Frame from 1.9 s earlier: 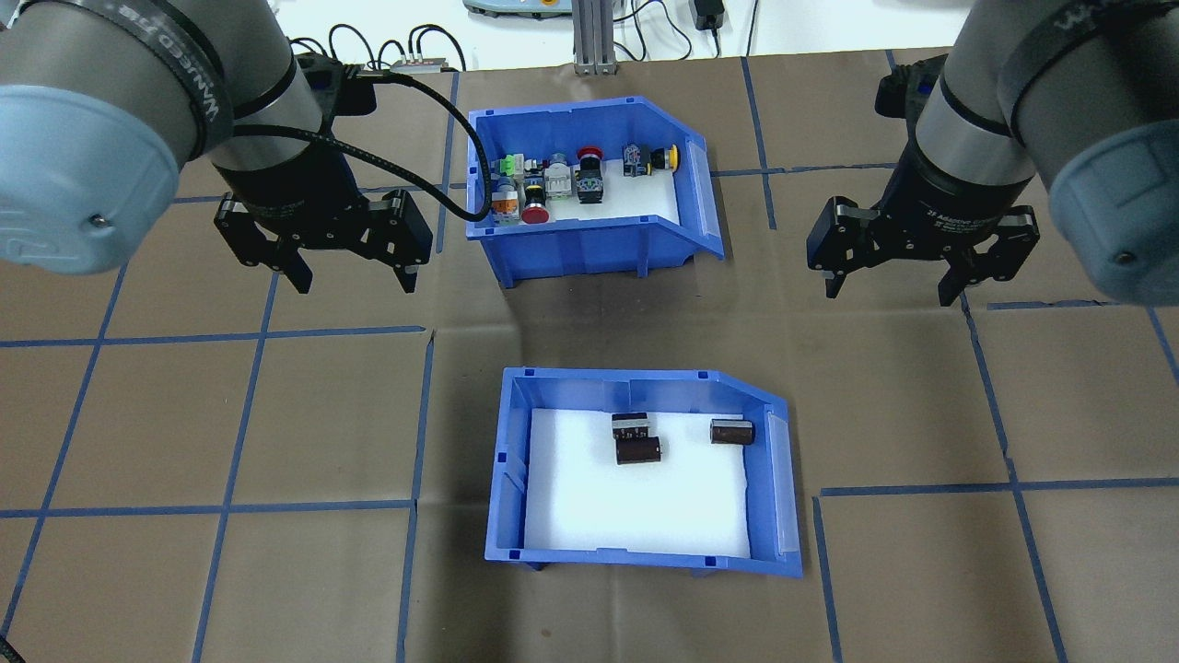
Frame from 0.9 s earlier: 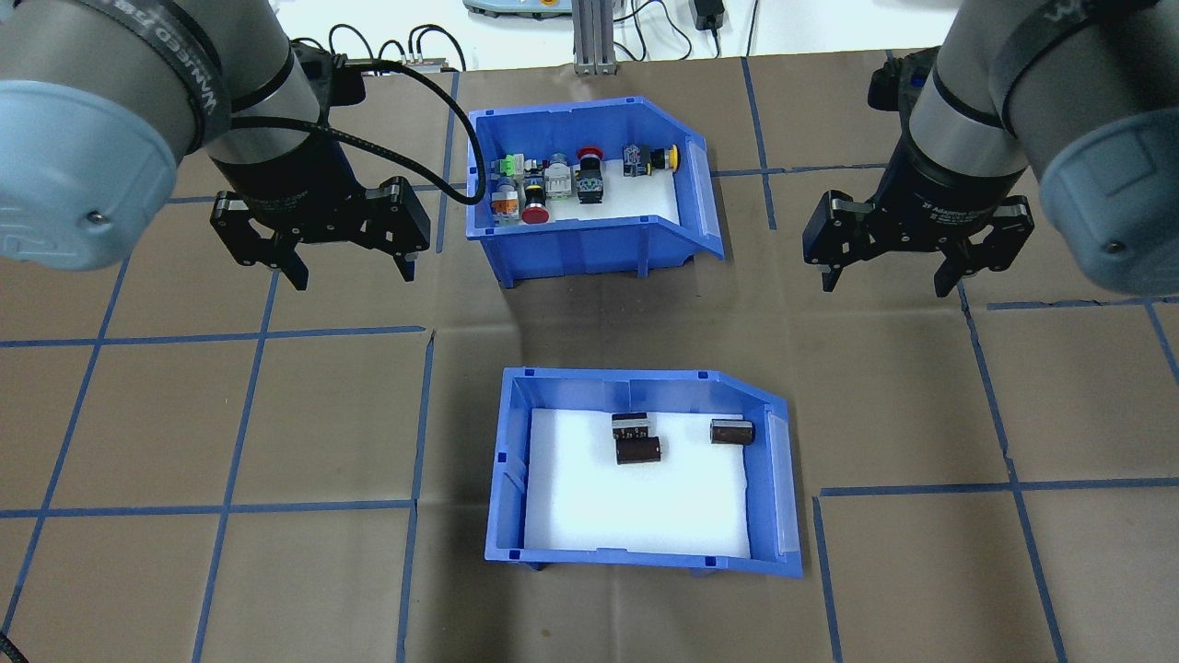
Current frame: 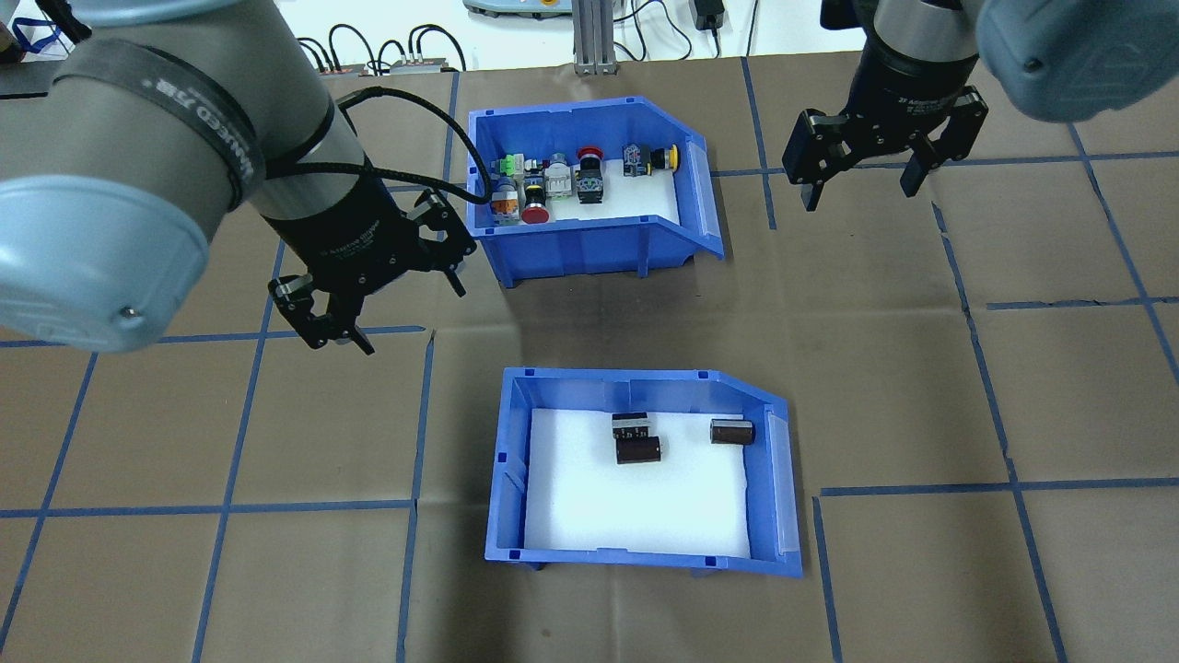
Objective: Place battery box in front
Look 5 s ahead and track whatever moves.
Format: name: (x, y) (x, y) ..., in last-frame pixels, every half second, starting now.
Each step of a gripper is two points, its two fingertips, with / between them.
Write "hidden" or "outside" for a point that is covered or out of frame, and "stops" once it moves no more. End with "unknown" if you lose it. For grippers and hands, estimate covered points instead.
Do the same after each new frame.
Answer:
blue bin with black batteries: (643, 471) (643, 471) (643, 471) (643, 471) (643, 471) (642, 475) (631, 462) (587, 436) (518, 396) (481, 305) (468, 217)
blue bin with colored push buttons: (593, 192) (593, 192) (593, 192) (593, 192) (593, 192) (593, 192) (594, 193) (612, 173) (693, 130) (806, 146) (910, 172)
robot's left gripper: (375, 347)/(457, 295) (499, 472)/(554, 389) (572, 554)/(594, 459) (605, 579)/(611, 488) (618, 585)/(621, 550) (625, 572)/(625, 572) (610, 549)/(610, 549) (568, 526)/(568, 526) (496, 485)/(496, 485) (420, 391)/(420, 391) (442, 276)/(442, 276)
robot's right gripper: (810, 204)/(902, 191) (775, 197)/(852, 168) (693, 198)/(741, 147) (626, 218)/(638, 158) (588, 241)/(592, 182) (553, 270)/(555, 222) (565, 251)/(565, 246) (585, 211)/(585, 208) (667, 152)/(667, 150) (798, 154)/(798, 152) (904, 193)/(903, 191)

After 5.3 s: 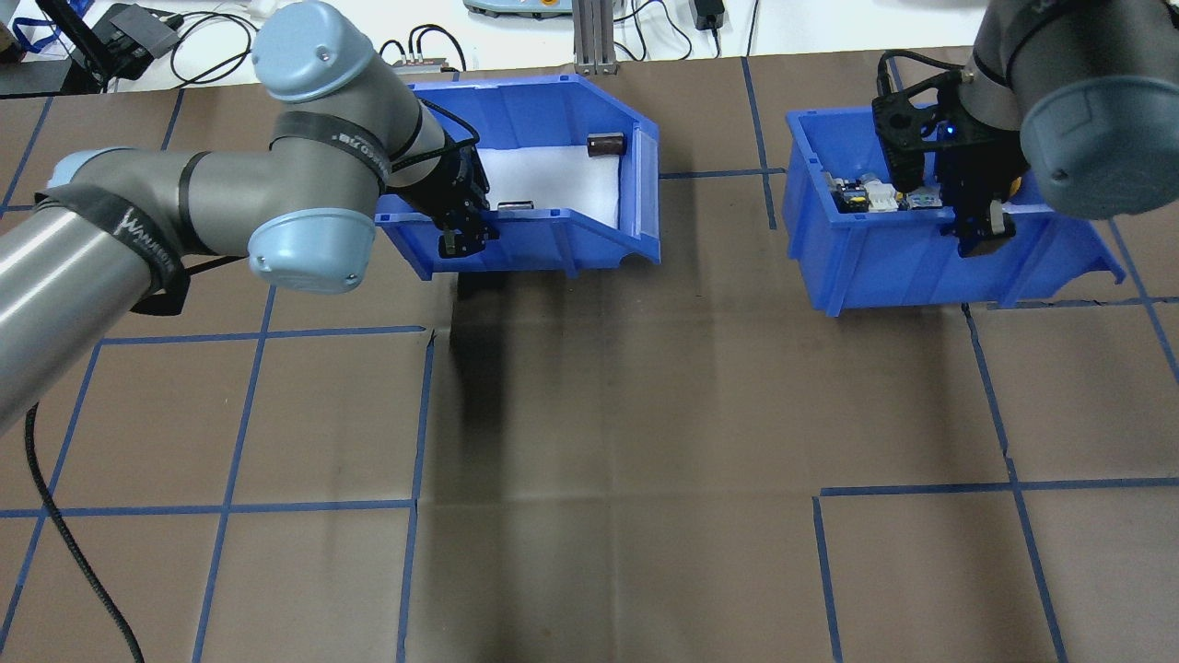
blue bin with black batteries: (519, 177) (580, 168) (609, 177) (606, 190) stops
blue bin with colored push buttons: (947, 208) (972, 238) (975, 249) (971, 265) (944, 313) (891, 363) (815, 404) (734, 418) (687, 415) (673, 412) (671, 420)
robot's left gripper: (492, 234)/(492, 234) (562, 216)/(562, 216) (593, 253)/(593, 190) (594, 244)/(593, 179) (483, 236)/(522, 166) (328, 221)/(426, 187) (296, 238)/(396, 247) (281, 263)/(380, 271) (264, 272)/(360, 278) (253, 272)/(350, 279) (225, 263)/(326, 273)
robot's right gripper: (946, 234)/(945, 232) (979, 280)/(978, 277) (980, 285)/(979, 283) (978, 299)/(977, 296) (966, 361)/(965, 359) (893, 418)/(893, 415) (802, 469)/(802, 465) (710, 496)/(710, 493) (661, 488)/(661, 485) (652, 483)/(652, 480) (650, 503)/(650, 488)

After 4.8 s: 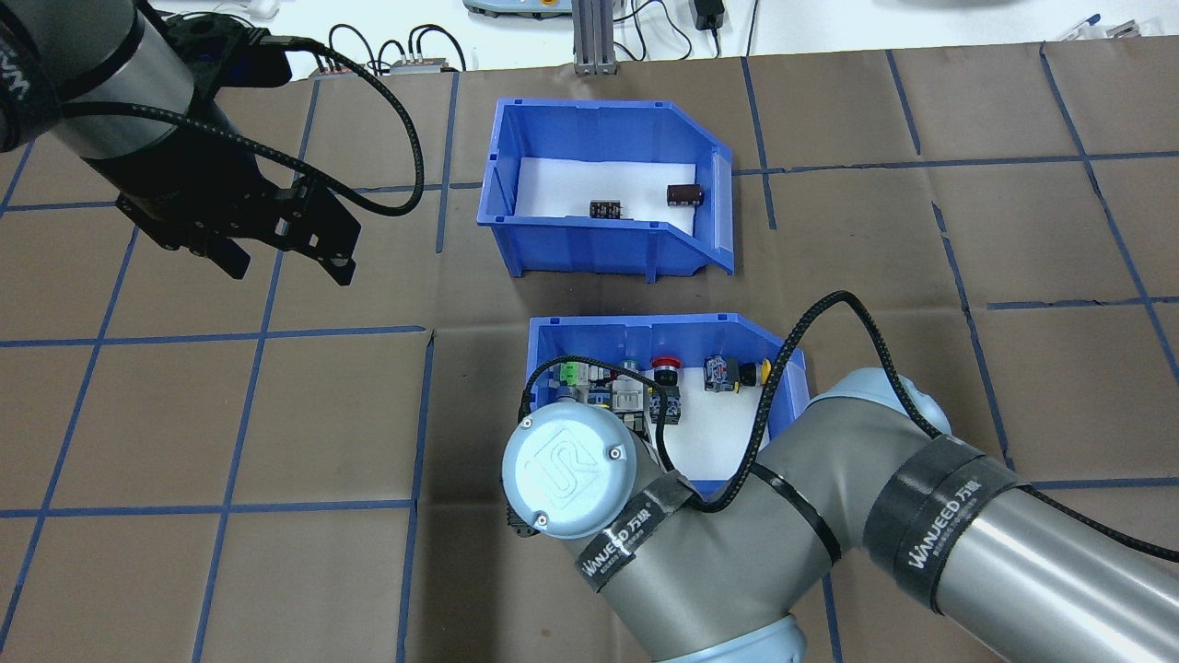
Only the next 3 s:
robot's left gripper: (246, 270)/(344, 278) (215, 256)/(317, 266) (219, 256)/(320, 267) (228, 256)/(327, 267) (241, 259)/(338, 269) stops
robot's right gripper: (648, 489)/(648, 484) (656, 546)/(650, 462) (651, 529)/(647, 442) (665, 450)/(679, 361) (725, 336)/(775, 263) (806, 261)/(893, 226) (836, 226)/(939, 219)

